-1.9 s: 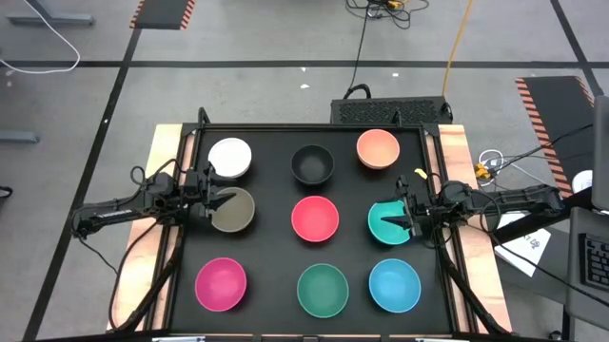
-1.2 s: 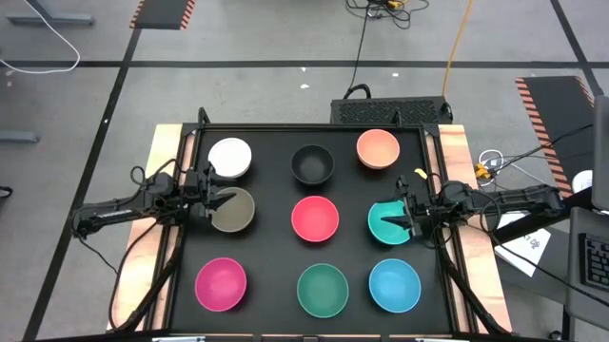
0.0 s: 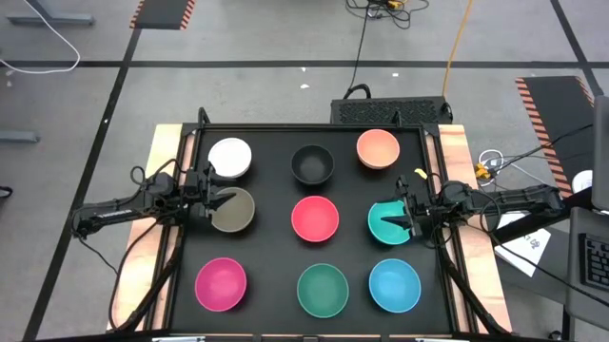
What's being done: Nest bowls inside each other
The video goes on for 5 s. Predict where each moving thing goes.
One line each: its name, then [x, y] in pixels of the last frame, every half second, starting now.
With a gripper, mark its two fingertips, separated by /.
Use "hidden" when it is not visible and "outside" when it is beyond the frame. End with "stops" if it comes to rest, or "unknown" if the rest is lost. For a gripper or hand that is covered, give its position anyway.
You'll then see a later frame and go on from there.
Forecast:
right gripper: [380, 219]/[377, 202] [381, 218]/[378, 201] [388, 212]/[384, 195] [385, 203]/[384, 186] [381, 194]/[383, 177] [382, 167]/[387, 150] [379, 156]/[387, 139] [383, 160]/[390, 145] [380, 153]/[387, 139] [380, 159]/[386, 145] [379, 159]/[384, 145]

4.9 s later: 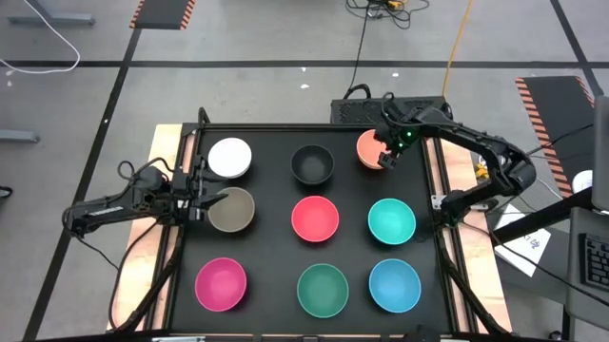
peach bowl: [378, 149] [378, 149] [378, 149] [378, 149] [375, 145] [374, 141] [365, 135] [350, 148] [333, 174] [325, 199] [322, 204]
right gripper: [380, 159]/[384, 144] [378, 159]/[383, 146] [376, 160]/[381, 147] [373, 161]/[377, 149] [372, 159]/[375, 151] [373, 155]/[374, 151] [367, 150]/[367, 146] [356, 164]/[356, 160] [344, 189]/[342, 184] [337, 213]/[335, 209] [334, 218]/[332, 214]

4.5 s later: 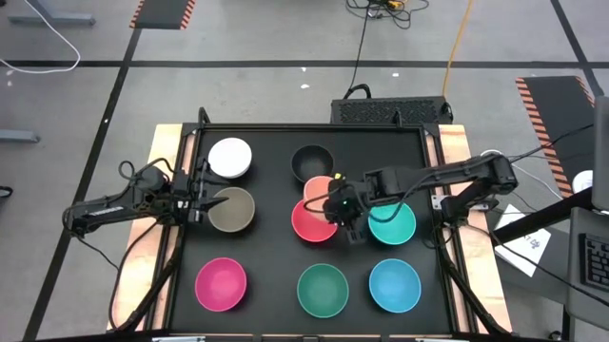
peach bowl: [325, 199] [322, 204] [318, 209] [315, 214] [311, 222] stops
left gripper: [229, 199]/[229, 183] [229, 199]/[229, 184] [229, 200]/[229, 185] [229, 200]/[229, 185] [229, 200]/[229, 185] [229, 200]/[229, 185] [230, 198]/[230, 183] [233, 179]/[230, 165] [235, 161]/[230, 148] [240, 147]/[233, 132] [246, 142]/[240, 125]
right gripper: [337, 213]/[335, 209] [334, 218]/[332, 214] [331, 224]/[329, 220] [328, 229]/[325, 225] [325, 237]/[321, 229] [326, 237]/[320, 223] [321, 205]/[316, 188] [332, 184]/[334, 166] [343, 162]/[351, 144] [361, 165]/[369, 145] [377, 187]/[383, 168]

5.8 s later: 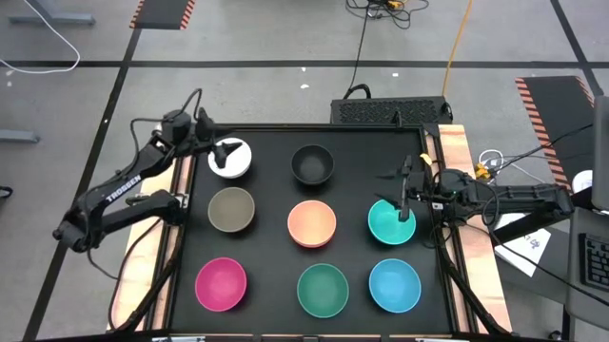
white bowl: [229, 158] [229, 158] [229, 158] [229, 158] [229, 158] [229, 158] [229, 158] [228, 153] [236, 148] [246, 143] [256, 141]
left gripper: [243, 143]/[235, 130] [242, 151]/[236, 136] [241, 158]/[236, 143] [240, 160]/[236, 146] [238, 162]/[236, 148] [236, 165]/[234, 150] [233, 168]/[232, 153] [231, 166]/[230, 158] [235, 162]/[235, 156] [240, 157]/[241, 152] [246, 156]/[248, 152]

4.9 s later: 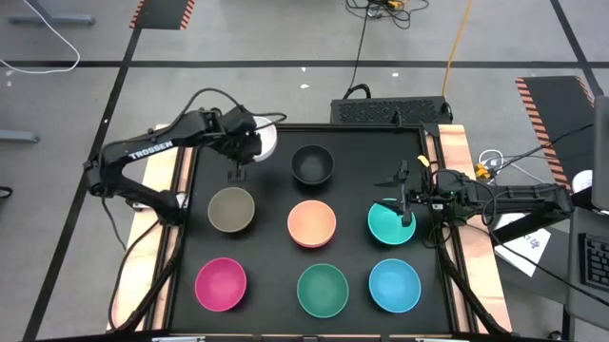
white bowl: [254, 139] [265, 152] [294, 171] [302, 191] [309, 213] [317, 222] stops
left gripper: [245, 154]/[246, 149] [253, 166]/[256, 162] [277, 182]/[280, 179] [284, 200]/[287, 198] [291, 223]/[295, 220] [298, 232]/[302, 229] [299, 235]/[303, 231] [298, 235]/[304, 228] [297, 234]/[305, 224] [296, 233]/[306, 219] [298, 229]/[307, 216]

